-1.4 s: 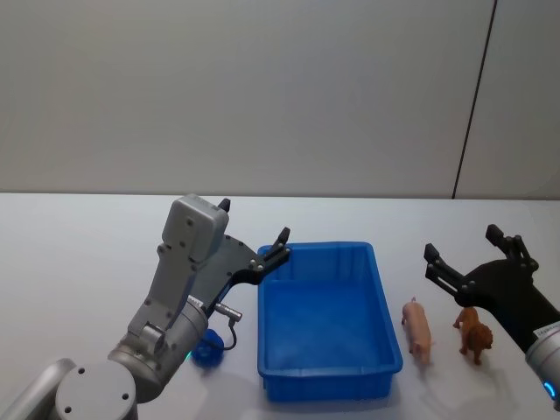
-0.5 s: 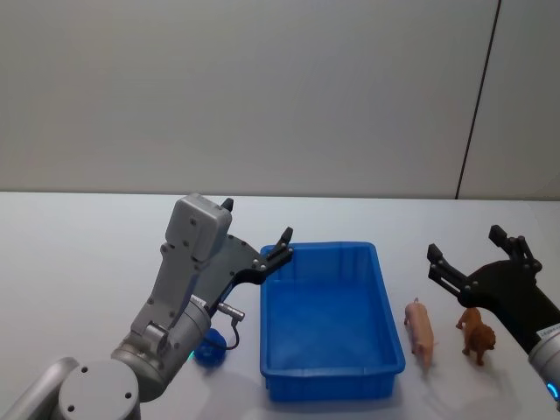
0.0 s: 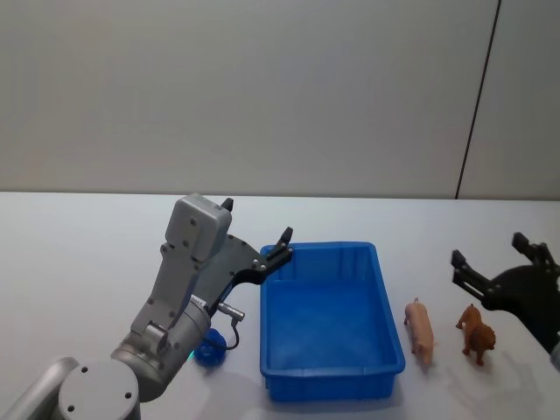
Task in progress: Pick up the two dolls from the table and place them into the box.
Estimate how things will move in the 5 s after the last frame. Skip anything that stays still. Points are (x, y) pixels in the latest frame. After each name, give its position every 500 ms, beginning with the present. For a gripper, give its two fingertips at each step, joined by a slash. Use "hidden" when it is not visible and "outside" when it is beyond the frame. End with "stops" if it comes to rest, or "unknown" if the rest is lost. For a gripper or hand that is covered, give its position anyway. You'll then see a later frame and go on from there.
brown toy lion: (476, 333) (475, 333) (474, 333) (473, 333) (474, 331) (471, 315) (458, 279) (411, 261) (371, 288) (344, 354) (336, 354)
robot's right gripper: (451, 259)/(508, 241) (474, 294)/(528, 277) (471, 330)/(521, 310) (465, 341)/(515, 323) (465, 342)/(498, 332) (460, 333)/(481, 327) (451, 293)/(473, 286) (401, 273)/(422, 262) (359, 303)/(378, 291) (338, 326)/(372, 301) (361, 319)/(405, 291)

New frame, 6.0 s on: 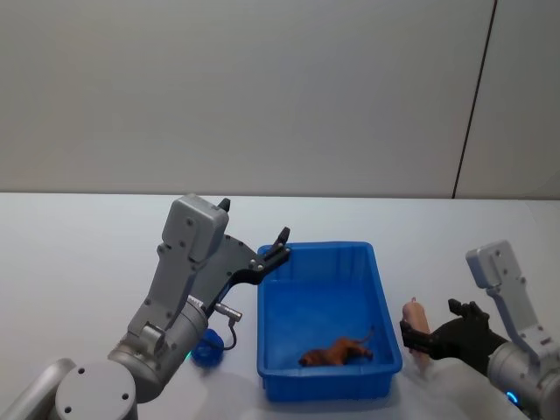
pink toy pig: (417, 331) (417, 331) (418, 329) (421, 307) (424, 284) (392, 262) (314, 309) (297, 318) stops
robot's left gripper: (227, 203)/(282, 230) (227, 203)/(282, 230) (227, 203)/(282, 230) (227, 203)/(282, 230) (227, 203)/(282, 230) (227, 203)/(282, 230) (227, 203)/(282, 230) (227, 203)/(282, 230) (225, 205)/(280, 233) (202, 230)/(256, 259) (186, 266)/(237, 294)
robot's right gripper: (403, 330)/(448, 308) (393, 339)/(437, 318) (399, 339)/(431, 324) (411, 328)/(428, 321) (409, 293)/(427, 286) (378, 273)/(396, 263) (347, 298)/(379, 277) (362, 302)/(408, 275) (397, 298)/(443, 271) (408, 297)/(455, 270) (411, 296)/(458, 269)

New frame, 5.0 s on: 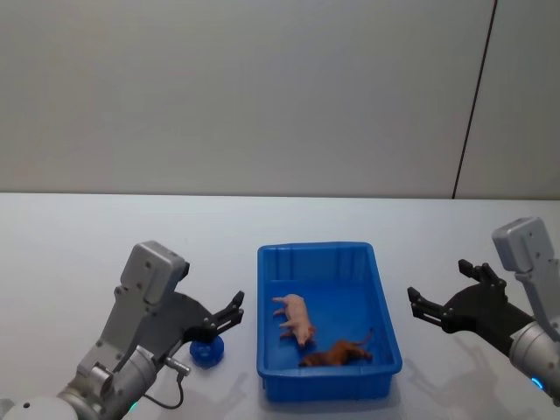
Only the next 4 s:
pink toy pig: (297, 318) (298, 318) (299, 318) (299, 318) (297, 318) (297, 318) (297, 318) (299, 319) (308, 320)
round blue toy: (207, 348) (208, 348) (209, 348) (208, 348) (207, 348) (207, 341) (220, 303) (259, 266) (291, 308)
robot's left gripper: (186, 266)/(237, 294) (181, 294)/(228, 321) (184, 316)/(227, 345) (185, 326)/(225, 357) (190, 334)/(219, 358) (195, 337)/(214, 354) (210, 295)/(226, 309) (256, 242)/(269, 256) (275, 218)/(309, 251)

